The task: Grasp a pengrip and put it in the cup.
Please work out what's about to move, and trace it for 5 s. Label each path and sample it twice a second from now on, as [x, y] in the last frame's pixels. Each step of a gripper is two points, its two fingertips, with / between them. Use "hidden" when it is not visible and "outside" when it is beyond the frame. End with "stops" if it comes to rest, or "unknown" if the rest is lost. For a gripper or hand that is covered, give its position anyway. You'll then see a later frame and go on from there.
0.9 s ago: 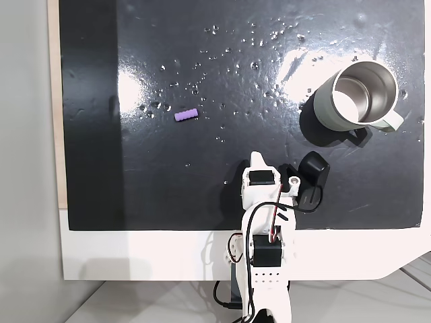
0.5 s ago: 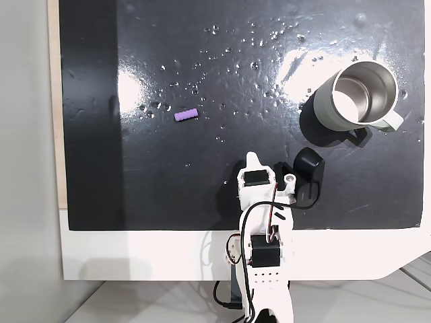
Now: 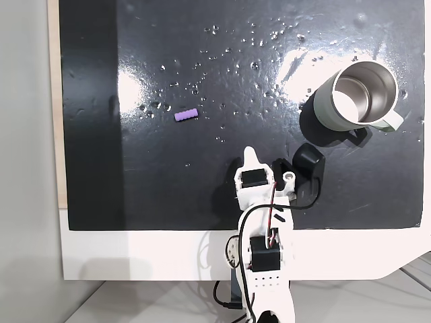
gripper: [254, 148]/[254, 148] [238, 142]/[238, 142] [202, 128]/[202, 128] [183, 121]/[183, 102] [183, 127]/[183, 106] [190, 127]/[191, 106] [190, 123]/[190, 119] [219, 108]/[219, 106] [284, 103]/[284, 101] [362, 91]/[362, 90] [369, 87]/[372, 73]

